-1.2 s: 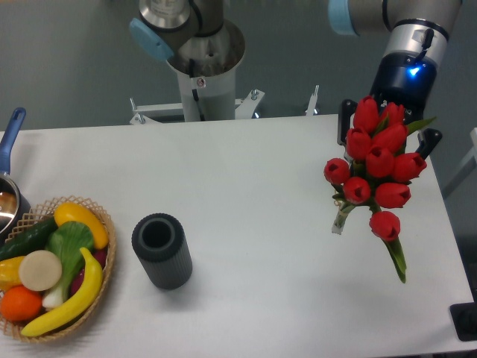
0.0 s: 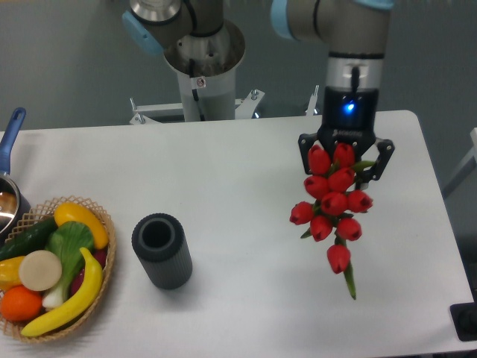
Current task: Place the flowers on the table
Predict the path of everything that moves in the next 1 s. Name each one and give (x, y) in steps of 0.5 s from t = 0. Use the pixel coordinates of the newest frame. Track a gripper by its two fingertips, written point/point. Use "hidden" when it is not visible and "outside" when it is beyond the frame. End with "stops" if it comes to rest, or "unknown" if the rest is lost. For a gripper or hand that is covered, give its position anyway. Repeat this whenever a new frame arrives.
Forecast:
red tulip bouquet: (334, 203) (317, 233) (289, 257)
robot gripper: (332, 186)/(356, 190) (314, 210)/(335, 214) (298, 226)/(318, 231)

